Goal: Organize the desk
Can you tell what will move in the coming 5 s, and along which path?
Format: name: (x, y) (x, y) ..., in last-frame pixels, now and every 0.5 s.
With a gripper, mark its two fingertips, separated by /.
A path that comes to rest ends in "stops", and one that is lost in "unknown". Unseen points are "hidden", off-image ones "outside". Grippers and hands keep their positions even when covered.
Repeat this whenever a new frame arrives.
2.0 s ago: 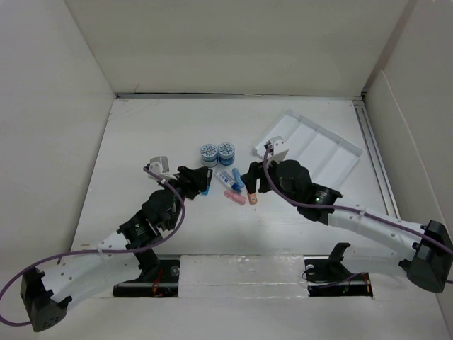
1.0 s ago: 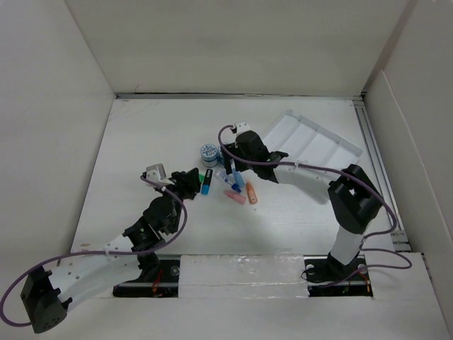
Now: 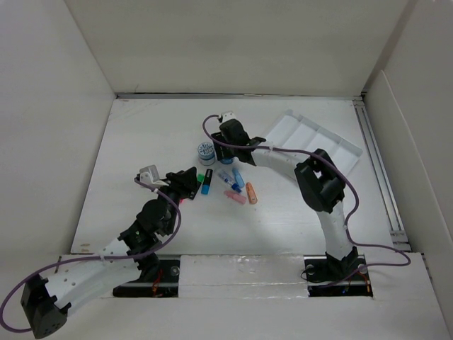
blue jar with patterned lid: (226, 153) (259, 119) (290, 124) (305, 127) (306, 127) (306, 127) (306, 127) (306, 127) (306, 127) (306, 127) hidden
blue jar with patterned lid: (206, 153) (206, 153) (206, 153) (206, 153) (206, 153) (206, 153) (207, 153) (210, 152) (264, 131) (295, 133) (295, 140)
robot's left gripper: (183, 170)/(194, 167) (184, 170)/(195, 167) (186, 171)/(196, 168) (186, 171)/(197, 168) (186, 171)/(197, 168) (176, 171)/(185, 167) (170, 173)/(180, 168) (169, 173)/(179, 167) (174, 174)/(184, 169) (180, 175)/(191, 170) (183, 174)/(197, 170)
robot's right gripper: (219, 152)/(233, 147) (255, 114)/(270, 114) (296, 114)/(310, 118) (303, 120)/(317, 125) (303, 116)/(319, 122) (222, 130)/(239, 126) (199, 155)/(218, 146) (201, 149)/(214, 143) (251, 115)/(266, 116) (293, 124)/(307, 129) (291, 133)/(304, 138)

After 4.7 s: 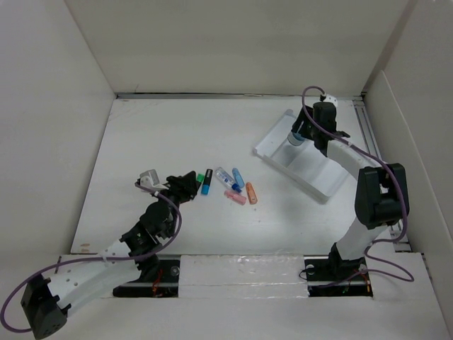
blue jar with patterned lid: (297, 136) (293, 144) stops
robot's left gripper: (181, 175)/(193, 171) (185, 174)/(203, 169) (192, 175)/(210, 171) (218, 174)/(224, 173) (225, 185)/(235, 184) (235, 193)/(244, 192) (232, 197)/(244, 196) (234, 195)/(243, 194) (222, 199)/(232, 199) (218, 197)/(228, 196) (220, 190)/(226, 190)
robot's right gripper: (294, 125)/(308, 130) (289, 136)/(303, 141) (282, 126)/(301, 131) (273, 152)/(273, 152) (269, 168)/(275, 168) (276, 166)/(283, 166) (273, 168)/(280, 168) (270, 170)/(277, 170) (270, 171)/(277, 171) (270, 171)/(277, 171) (274, 167)/(281, 168)

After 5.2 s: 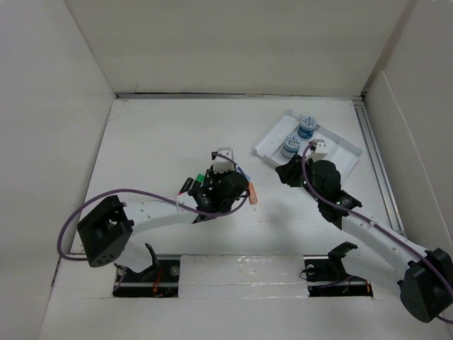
white compartment tray: (308, 155) (308, 155) (308, 155) (308, 155) (308, 155) (308, 155) (308, 155) (308, 155) (306, 156) (295, 161) (291, 168)
blue jar with patterned lid: (306, 127) (306, 127) (306, 127) (306, 127) (306, 127) (306, 127) (306, 127) (306, 127) (303, 128) (288, 133) (280, 141)
blue jar with patterned lid: (291, 147) (291, 147) (291, 147) (291, 147) (291, 147) (291, 147) (291, 147) (291, 147) (288, 148) (278, 157) (277, 168)
small pink translucent stick: hidden (268, 126) (288, 128) (294, 145) (294, 145) (294, 145) (294, 145) hidden hidden hidden (275, 159)
small orange translucent stick: (251, 193) (251, 193) (251, 193) (251, 193) (251, 193) (251, 193) (251, 193) (251, 193) (251, 193) (252, 194) (252, 202)
small blue translucent stick: (241, 174) (241, 174) (241, 174) (241, 174) (241, 174) (241, 174) (241, 174) (241, 174) (241, 175) (241, 177) (237, 183)
clear bottle with blue cap: hidden (233, 176) (233, 176) (233, 176) (233, 176) (233, 176) (233, 176) (233, 176) (233, 176) (232, 177) (216, 180)
robot's left gripper: (226, 175)/(233, 175) (262, 130)/(268, 131) (280, 128)/(287, 131) (274, 128)/(282, 130) (259, 154)/(268, 156) (282, 125)/(291, 127) (257, 136)/(266, 137) (245, 137)/(254, 137) (239, 130)/(248, 130) (234, 131)/(243, 130) (248, 148)/(256, 149)
robot's right gripper: (276, 167)/(283, 167) (305, 161)/(311, 162) (297, 166)/(303, 168) (298, 166)/(304, 167) (299, 168)/(299, 168) (309, 162)/(309, 162) (298, 165)/(307, 169) (289, 156)/(299, 161) (289, 162)/(291, 163) (283, 170)/(283, 170) (284, 184)/(284, 184)

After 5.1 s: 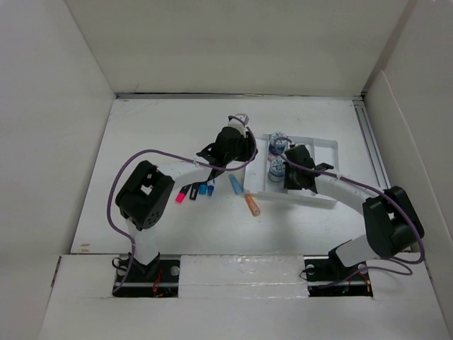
blue jar with patterned lid: (277, 170) (277, 171) (275, 170) (275, 168) (295, 150) (315, 150) (315, 154) (315, 157) (315, 160) (314, 163) (312, 164)
robot's left gripper: (250, 149)/(257, 150) (267, 150)/(274, 152) (237, 142)/(245, 142) (244, 142)/(252, 142) (261, 148)/(270, 150) (282, 161)/(290, 162) (273, 163)/(283, 159) (275, 164)/(286, 159) (275, 163)/(284, 158) (274, 163)/(280, 161) (272, 166)/(277, 165)
robot's right gripper: (285, 185)/(285, 185) (281, 172)/(292, 173) (265, 171)/(285, 171) (269, 167)/(284, 167) (286, 145)/(302, 149) (313, 146)/(329, 152) (312, 152)/(327, 157) (310, 155)/(325, 159) (310, 160)/(324, 163) (307, 164)/(321, 165) (305, 165)/(319, 165)

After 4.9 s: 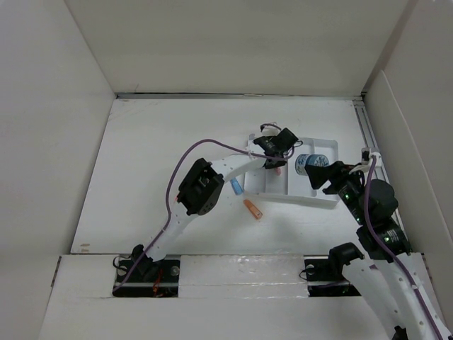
white compartment tray: (292, 170) (292, 170) (292, 170) (292, 170) (292, 170) (292, 170) (292, 170) (292, 170) (292, 170) (292, 169) (297, 153)
blue jar with patterned lid: hidden hidden hidden (280, 142) (280, 142) (280, 142) (280, 142) (280, 142) (280, 142) (280, 142) (281, 129)
blue jar with patterned lid: (312, 164) (308, 164) (305, 166) (301, 167) (285, 172) (281, 171) (278, 168) (277, 176) (277, 176) (277, 176) (282, 162)
small pink translucent stick: (277, 166) (273, 166) (266, 162) (251, 149) (254, 151) (253, 156) (253, 156) (253, 156) (253, 156) (253, 156) (256, 145)
robot's left gripper: (272, 165)/(277, 164) (271, 168)/(277, 167) (271, 173)/(274, 173) (248, 148)/(251, 147) (251, 150)/(257, 150) (245, 152)/(254, 151) (223, 152)/(230, 150) (214, 155)/(222, 154) (211, 158)/(219, 157) stops
robot's right gripper: (305, 165)/(319, 165) (302, 165)/(315, 165) (300, 165)/(314, 165) (295, 167)/(309, 168) (280, 170)/(295, 172) (276, 168)/(290, 170) (271, 166)/(286, 168) (271, 172)/(288, 174) (273, 172)/(273, 172) (275, 208)/(275, 208) (283, 183)/(283, 183)

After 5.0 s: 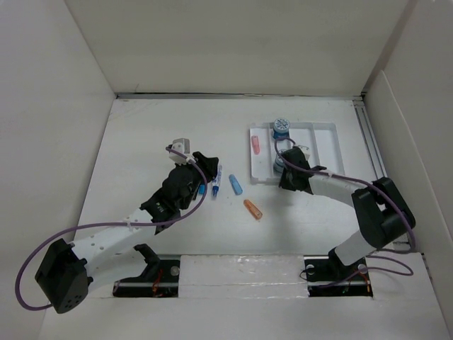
white compartment tray: (297, 153) (294, 140) stops
blue jar with patterned lid: (281, 129) (280, 117) stops
blue jar with patterned lid: (282, 161) (280, 147) (280, 142) (280, 142) hidden (280, 142) stops
small pink translucent stick: (256, 144) (255, 131) (255, 127) (255, 127) (255, 127) (255, 127) (255, 127) (255, 127) (255, 127) hidden hidden
small orange translucent stick: (253, 209) (253, 209) (253, 209) (253, 199) (265, 147) (262, 144) (260, 146) stops
small blue translucent stick: (236, 184) (236, 184) (236, 184) (236, 184) (236, 184) (236, 184) hidden hidden hidden hidden (260, 140)
robot's left gripper: (209, 158)/(216, 157) (210, 159)/(217, 158) (210, 162)/(218, 161) (210, 163)/(218, 162) (218, 164)/(226, 163) (227, 170)/(236, 170) (233, 177)/(241, 177) (230, 181)/(239, 181) (239, 178)/(243, 178) (261, 118)/(266, 118) (237, 143)/(247, 143)
robot's right gripper: (283, 184)/(283, 184) (273, 164)/(273, 164) (250, 193)/(263, 191) (250, 203)/(250, 203) (266, 142)/(266, 142) (257, 137)/(266, 137) (271, 138)/(281, 139) (270, 144)/(281, 144) (271, 145)/(281, 146) (283, 141)/(293, 143) (282, 144)/(289, 145)

